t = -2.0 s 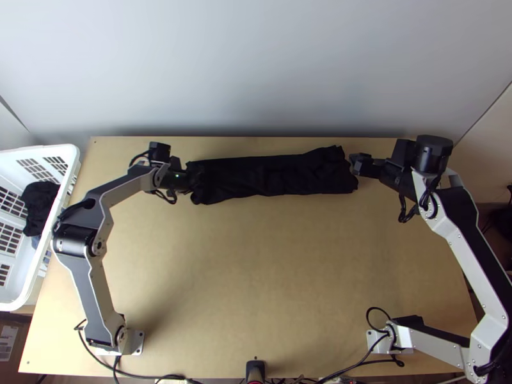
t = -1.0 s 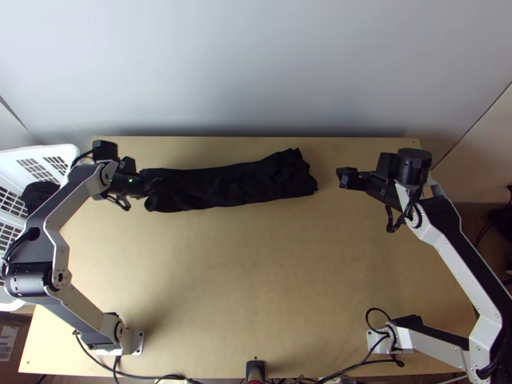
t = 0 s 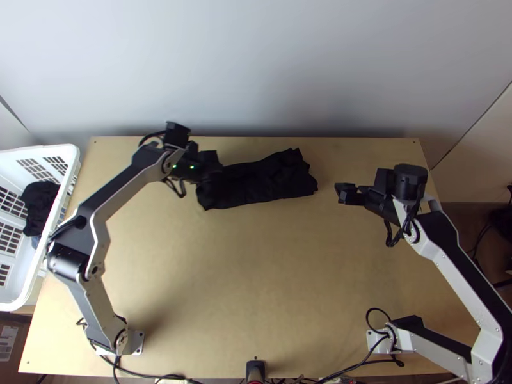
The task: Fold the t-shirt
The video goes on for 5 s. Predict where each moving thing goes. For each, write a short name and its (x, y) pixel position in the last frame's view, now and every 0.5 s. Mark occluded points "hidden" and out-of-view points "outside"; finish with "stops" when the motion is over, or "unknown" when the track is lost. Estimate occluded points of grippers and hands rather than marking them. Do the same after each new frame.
black t-shirt: (256, 178) (262, 178) (268, 177) (271, 175) (275, 173) (277, 174) (276, 174) (276, 174) (276, 174) (274, 174) (271, 174)
robot's left gripper: (213, 178) (238, 174) (263, 169) (280, 165) (293, 161) (303, 163) (288, 164) (256, 126) (202, 138) (190, 159) (193, 164)
robot's right gripper: (349, 188) (353, 198) (357, 203) (359, 206) (358, 212) (352, 216) (350, 215) (339, 218) (329, 204) (314, 184) (299, 176)

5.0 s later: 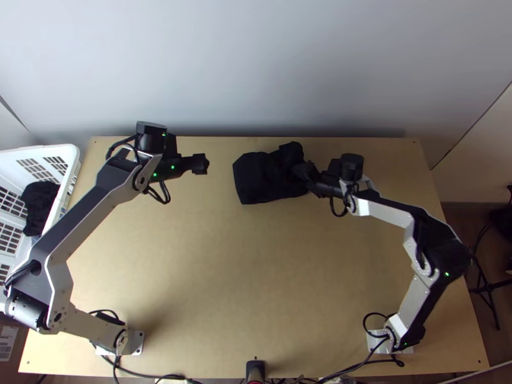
black t-shirt: (271, 174) (268, 174) (282, 166) (329, 159) (371, 155) (397, 158) (399, 159) (396, 161) (397, 168) stops
robot's left gripper: (193, 164) (188, 165) (181, 164) (181, 166) (182, 166) (180, 167) (178, 169) (174, 167) (158, 170) (119, 169) (109, 182)
robot's right gripper: (299, 176) (284, 179) (301, 167) (346, 158) (389, 160) (416, 165) (414, 163) (414, 162) (418, 174) (405, 165) (394, 170)

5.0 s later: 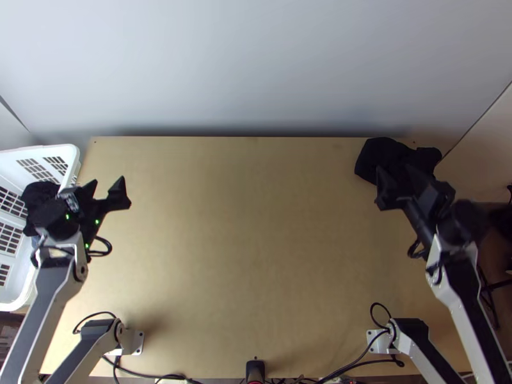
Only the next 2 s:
robot's left gripper: (109, 182) (118, 205) (122, 227) (124, 236) (127, 242)
robot's right gripper: (394, 170) (394, 199) (402, 223) (394, 233) (398, 240)

